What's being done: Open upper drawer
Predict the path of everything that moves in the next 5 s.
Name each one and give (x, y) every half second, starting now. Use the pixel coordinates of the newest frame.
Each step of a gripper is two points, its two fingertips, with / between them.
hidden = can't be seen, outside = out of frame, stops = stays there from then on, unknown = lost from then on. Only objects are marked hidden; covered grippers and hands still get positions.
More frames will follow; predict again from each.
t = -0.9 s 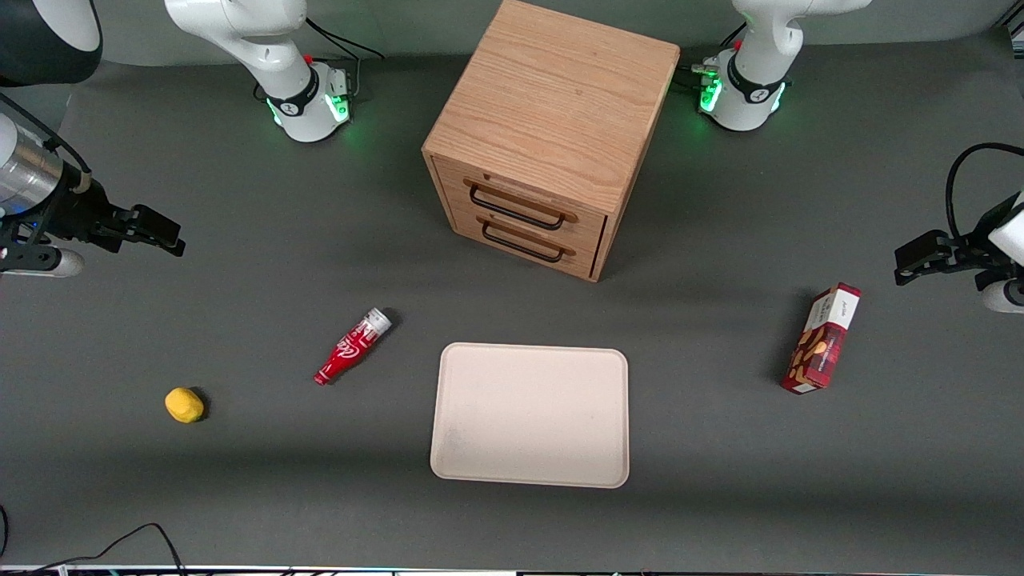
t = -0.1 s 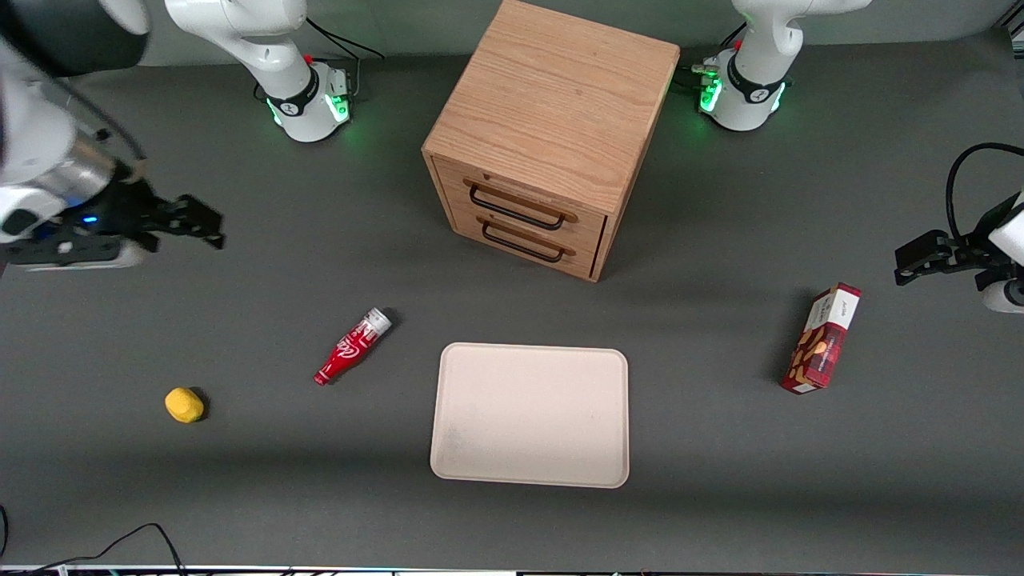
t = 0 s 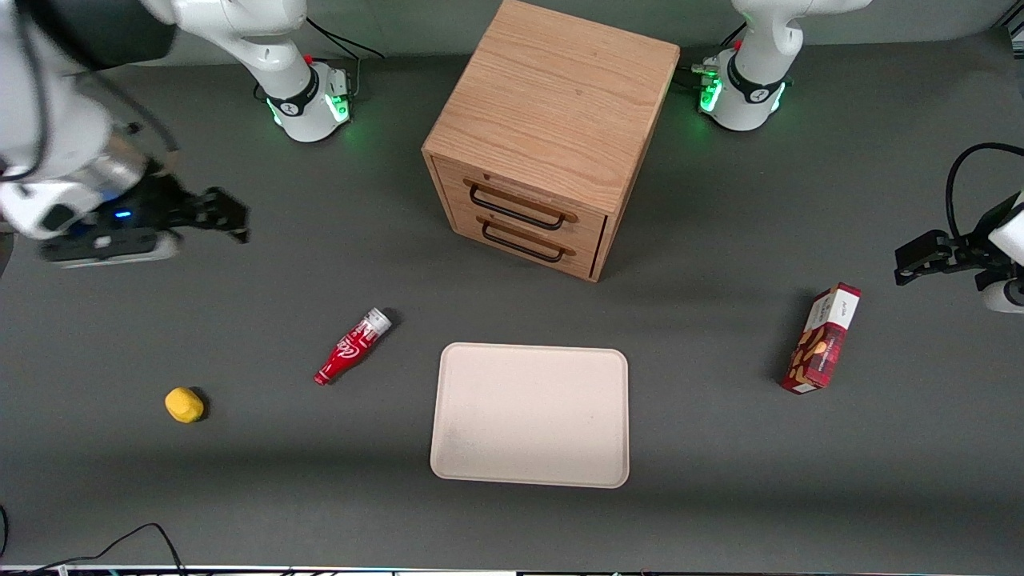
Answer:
wooden upper drawer with black handle: (552, 133) (552, 133) (552, 133) (552, 133) (552, 133) (551, 136) (539, 163) (525, 197) (511, 227) (506, 242) (499, 254)
gripper: (186, 244)/(247, 237) (365, 230)/(418, 199) (464, 256)/(501, 214) (483, 256)/(513, 212) (487, 251)/(516, 209) (493, 264)/(518, 221) (479, 295)/(502, 250) (459, 330)/(482, 284) (438, 363)/(461, 316) (429, 378)/(454, 330) (421, 391)/(446, 343)

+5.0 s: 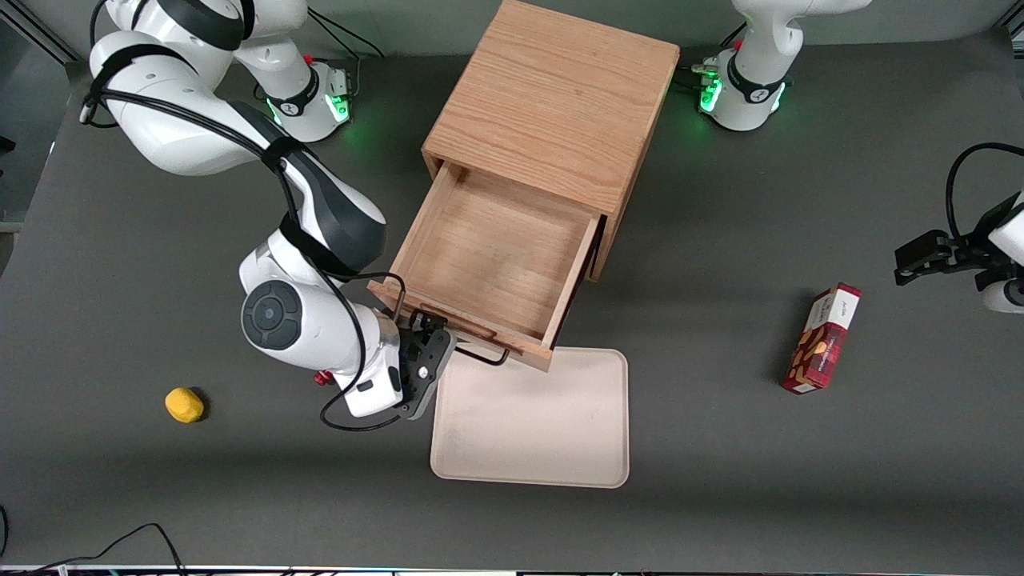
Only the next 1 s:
gripper: (421, 392)/(445, 343) (419, 396)/(445, 347) (285, 353)/(338, 321)

